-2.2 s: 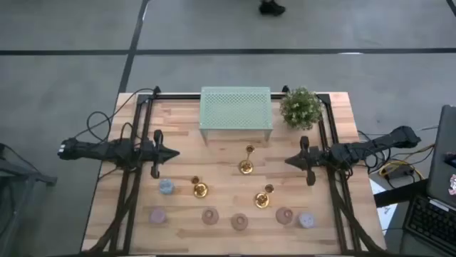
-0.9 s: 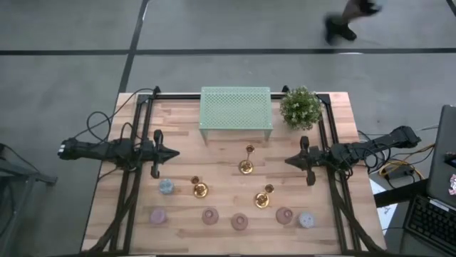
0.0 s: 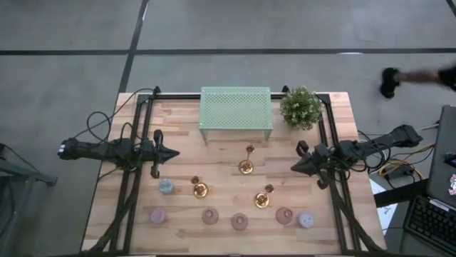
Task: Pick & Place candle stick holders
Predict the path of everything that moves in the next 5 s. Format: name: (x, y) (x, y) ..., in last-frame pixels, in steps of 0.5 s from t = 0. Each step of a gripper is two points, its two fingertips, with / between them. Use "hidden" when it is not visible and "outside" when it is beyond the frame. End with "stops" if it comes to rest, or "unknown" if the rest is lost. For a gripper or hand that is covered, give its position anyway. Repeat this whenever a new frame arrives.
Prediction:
tall gold candlestick holder: (264, 197) (264, 197) (264, 197) (264, 197) (265, 198) (265, 197) (267, 182) (271, 145) (275, 114) (270, 91) (266, 82)
robot's right gripper: (291, 169)/(291, 169) (281, 175)/(281, 175) (269, 192)/(266, 186) (266, 197)/(263, 191) (264, 194)/(264, 194) (263, 193)/(263, 192) (267, 175)/(267, 174) (274, 137)/(274, 137) (282, 100)/(282, 100) (270, 80)/(271, 80) (262, 68)/(262, 68)

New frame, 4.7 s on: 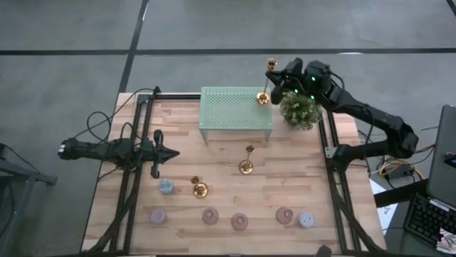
robot's right gripper: (266, 74)/(266, 73) (262, 66)/(262, 66) (262, 67)/(262, 67) (262, 68)/(263, 67) (262, 69)/(263, 68) (263, 73)/(265, 70) (264, 92)/(267, 85) (262, 132)/(261, 123) (259, 153)/(257, 145) (258, 156)/(256, 148) (256, 157)/(255, 149)

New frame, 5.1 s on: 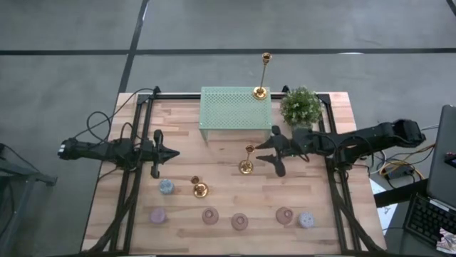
medium gold candlestick holder: (247, 161) (247, 161) (247, 161) (247, 161) (247, 162) (247, 153) (247, 142) (244, 124) (242, 100) (239, 89) (239, 81)
robot's right gripper: (256, 157)/(256, 149) (257, 156)/(259, 149) (251, 160)/(254, 152) (241, 162)/(244, 155) (242, 159)/(244, 155) (243, 157)/(243, 156) (247, 138)/(247, 138) (241, 114)/(241, 114) (241, 89)/(242, 89) (239, 78)/(239, 77) (236, 69)/(236, 69)

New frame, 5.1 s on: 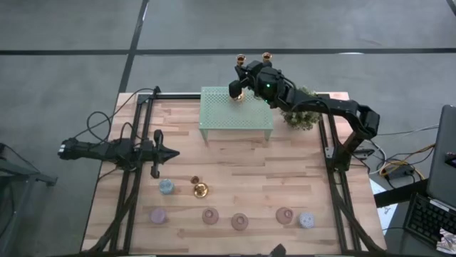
robot's right gripper: (237, 68)/(237, 67) (238, 66)/(239, 66) (236, 70)/(236, 70) (238, 70)/(238, 69) (237, 69)/(238, 69) (237, 69)/(238, 69) (233, 77)/(238, 74) (233, 92)/(239, 88) (241, 113)/(243, 110) (251, 132)/(251, 132) (259, 166)/(259, 166)

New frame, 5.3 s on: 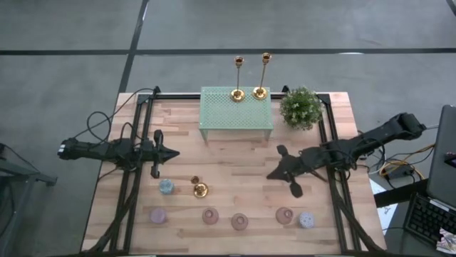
short gold candlestick holder: (199, 187) (199, 187) (199, 187) (199, 187) (199, 187) (199, 187) (199, 187) (202, 179) (208, 167) (212, 139) (210, 109)
robot's left gripper: (180, 154)/(180, 154) (179, 154)/(179, 154) (174, 145)/(174, 145) (185, 165)/(183, 170) (189, 175)/(186, 184) (196, 179)/(194, 188) (202, 182)/(200, 189) (202, 180)/(202, 181) (207, 161)/(208, 162) (214, 130)/(214, 131) (206, 96)/(207, 97)

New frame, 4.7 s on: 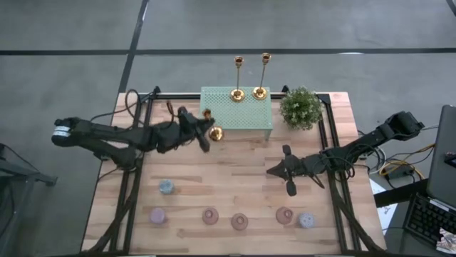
short gold candlestick holder: (213, 126) (208, 99) (210, 91) (213, 83) (214, 82) (214, 83) stops
robot's left gripper: (211, 115)/(212, 115) (206, 89)/(207, 89) (213, 77)/(213, 77) (213, 73)/(214, 73) (213, 73)/(214, 74) (214, 75)/(216, 76) (213, 79)/(214, 80) (213, 82)/(217, 84) (209, 81)/(217, 87) (204, 92)/(211, 98) (210, 102)/(215, 108)

